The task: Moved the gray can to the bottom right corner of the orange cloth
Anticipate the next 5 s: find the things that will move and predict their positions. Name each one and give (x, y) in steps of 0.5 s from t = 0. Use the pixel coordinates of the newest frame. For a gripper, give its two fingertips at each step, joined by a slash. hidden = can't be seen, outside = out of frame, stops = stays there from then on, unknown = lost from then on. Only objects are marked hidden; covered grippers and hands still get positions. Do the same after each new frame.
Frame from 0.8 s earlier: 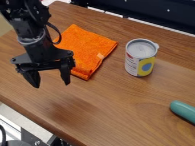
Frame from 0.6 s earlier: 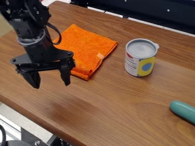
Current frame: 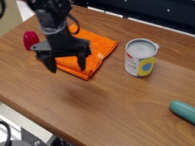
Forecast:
gray can with yellow label: (141, 58) (141, 58) (141, 58) (141, 58) (141, 58) (141, 58) (135, 63) (127, 73) (118, 83) (112, 91) (108, 97)
black robot gripper: (54, 73)/(83, 71) (78, 57)/(106, 58) (96, 46)/(123, 47) (113, 35)/(140, 36) (126, 33)/(153, 35) (136, 36)/(162, 39) (129, 49)/(154, 53) (120, 61)/(145, 67) (110, 69)/(136, 76) (102, 78)/(130, 85) (99, 81)/(127, 87)

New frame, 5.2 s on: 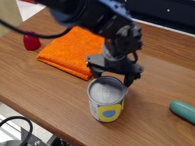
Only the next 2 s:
black robot gripper: (98, 82)/(126, 87) (104, 70)/(133, 71) (87, 66)/(115, 60) (63, 63)/(91, 62) (48, 60)/(74, 64)

